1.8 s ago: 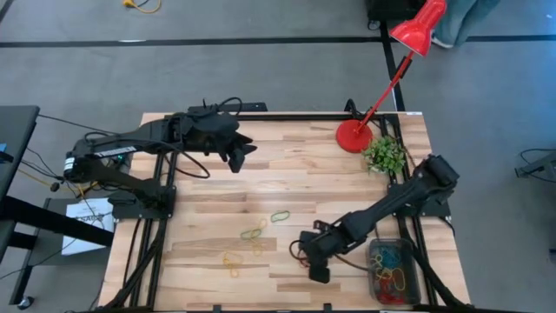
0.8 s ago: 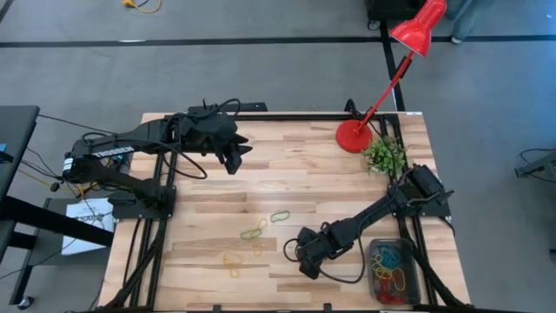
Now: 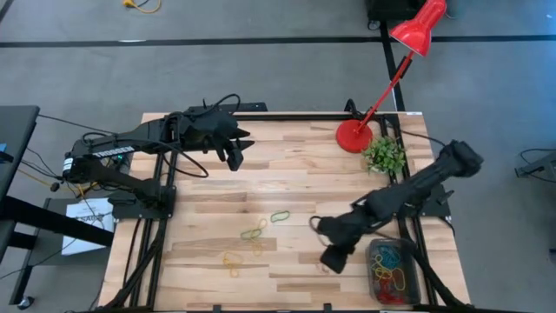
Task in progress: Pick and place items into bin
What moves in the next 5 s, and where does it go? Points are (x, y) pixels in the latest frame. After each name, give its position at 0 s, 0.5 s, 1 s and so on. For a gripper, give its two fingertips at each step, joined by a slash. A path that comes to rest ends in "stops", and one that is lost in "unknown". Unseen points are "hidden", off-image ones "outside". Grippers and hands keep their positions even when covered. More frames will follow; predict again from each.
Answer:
red rubber band: (323, 265) hidden hidden hidden hidden hidden (388, 291) stops
robot's left gripper: (250, 134)/(254, 141) (253, 126)/(257, 134) (256, 120)/(260, 128) (260, 121)/(264, 128) (263, 119)/(268, 126) (262, 116)/(267, 123) (255, 117)/(260, 124) (225, 142)/(229, 148) (191, 138)/(197, 143) (238, 185)/(240, 190) (251, 220)/(252, 226)
robot's right gripper: (329, 265)/(329, 264) (377, 290)/(377, 290) (411, 284)/(411, 284) (418, 263)/(418, 263) (406, 288)/(406, 288) (394, 290)/(399, 287) (361, 265)/(366, 261) (316, 184)/(321, 180) (283, 154)/(286, 150) (273, 158)/(277, 154) (273, 156)/(277, 153)

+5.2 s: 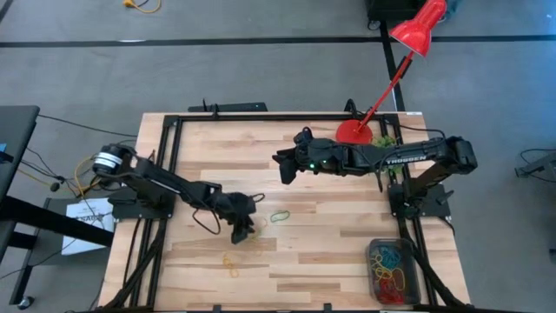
yellow rubber band: (258, 237) (258, 237) (258, 237) (255, 218) (250, 187) (251, 177) (252, 173) (253, 170) (255, 169) (260, 179) (266, 189)
green rubber band: (251, 234) (251, 232) (251, 231) (250, 213) (251, 182) (249, 168) (249, 165) (250, 163) (252, 165) (255, 178) (259, 193)
robot's left gripper: (254, 225)/(254, 231) (250, 222)/(251, 229) (252, 226)/(251, 233) (249, 228)/(249, 228) (250, 187)/(250, 187) (249, 161)/(249, 161) (246, 158)/(246, 158) (251, 157)/(251, 157) (249, 159)/(249, 159) (250, 178)/(250, 178) (257, 190)/(257, 190)
robot's right gripper: (273, 156)/(276, 153) (273, 156)/(277, 152) (273, 156)/(277, 152) (273, 156)/(277, 152) (273, 160)/(277, 156) (254, 161)/(257, 158) (255, 164)/(258, 160) (257, 165)/(261, 161) (258, 170)/(258, 169) (260, 180)/(260, 180) (271, 191)/(271, 191)

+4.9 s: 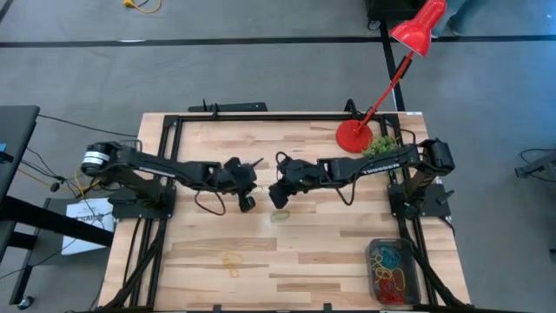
yellow rubber band: (265, 187) (269, 196) (279, 195) (301, 195) hidden hidden hidden hidden (387, 274) stops
green rubber band: (258, 190) (262, 203) stops
robot's left gripper: (255, 186)/(255, 186) (262, 195)/(262, 195) (262, 197)/(263, 201) (267, 194)/(268, 198) (266, 187)/(267, 190) (266, 181)/(267, 184) (266, 184)/(267, 188) (261, 191)/(262, 194) (261, 193)/(262, 197) (236, 233)/(235, 236) (228, 253)/(227, 257)
robot's right gripper: (269, 189)/(269, 189) (276, 190)/(276, 190) (277, 192)/(277, 192) (318, 216)/(318, 216) (387, 252)/(387, 252) (396, 275)/(397, 275) (387, 277)/(393, 275) (363, 253)/(371, 252) (332, 211)/(339, 209) (312, 204)/(318, 201) (296, 198)/(301, 194)

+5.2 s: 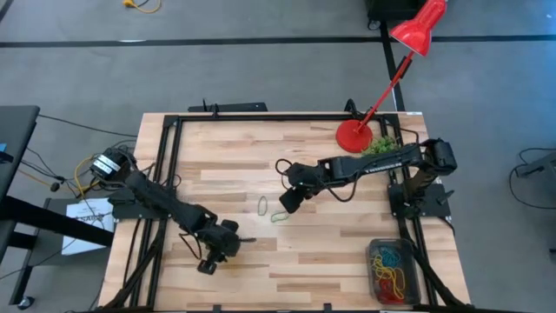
yellow rubber band: (231, 264) (235, 252) (239, 241) (242, 229) (255, 203) (260, 191) (260, 189) (261, 187) (263, 185) (272, 190) hidden
robot's left gripper: (229, 257)/(227, 261) (232, 262)/(230, 266) (229, 264)/(229, 265) (244, 223)/(244, 223) (264, 189)/(264, 189) (261, 189)/(261, 189) (259, 182)/(259, 182) (259, 183)/(259, 183) (259, 184)/(259, 184) (257, 179)/(258, 184) (254, 166)/(255, 173)
robot's right gripper: (286, 199)/(290, 196) (273, 199)/(276, 195) (273, 200)/(276, 196) (266, 199)/(269, 194) (261, 194)/(263, 189) (264, 188)/(266, 182) (257, 183)/(260, 178) (258, 183)/(260, 178) (260, 179)/(260, 179) (270, 183)/(270, 183) (314, 220)/(314, 220)

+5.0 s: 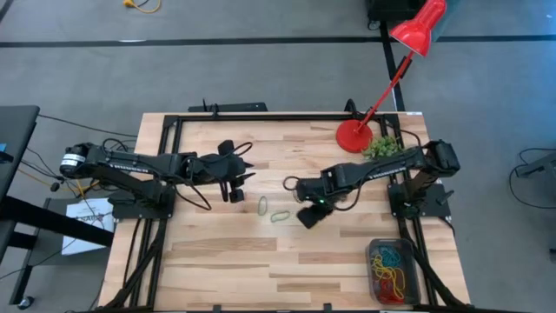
green rubber band: (262, 206) (262, 206) (262, 206) (262, 206) (262, 206) (262, 206) (262, 206) (262, 206) (266, 200) (271, 190) (276, 181)
yellow rubber band: hidden hidden (401, 285) (393, 281) (386, 277) stops
robot's left gripper: (254, 166)/(255, 173) (253, 146)/(256, 151) (250, 136)/(253, 140) (260, 145)/(262, 150) (260, 147)/(263, 151) (255, 174)/(257, 178) (261, 194)/(262, 198) (261, 194)/(262, 198) (262, 193)/(262, 193) (276, 178)/(276, 178) (279, 174)/(279, 174)
robot's right gripper: (314, 220)/(314, 220) (372, 243)/(372, 243) (411, 272)/(411, 272) (391, 262)/(392, 262) (385, 267)/(392, 265) (357, 244)/(365, 243) (320, 190)/(326, 189) (298, 200)/(304, 198) (293, 197)/(299, 195) (281, 188)/(286, 185) (277, 181)/(282, 178)

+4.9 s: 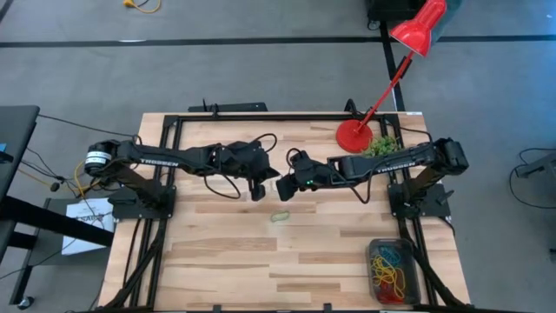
green rubber band: (275, 182) (277, 179) (281, 178) hidden hidden hidden hidden hidden hidden hidden (383, 271)
robot's right gripper: (277, 181)/(281, 179) (278, 179)/(281, 177) (280, 179)/(280, 179) (306, 214)/(306, 214) (350, 230)/(350, 230) (377, 252)/(377, 252) (369, 251)/(369, 251) (397, 271)/(397, 271) (385, 277)/(389, 276) (387, 281)/(397, 279) (338, 220)/(346, 218)

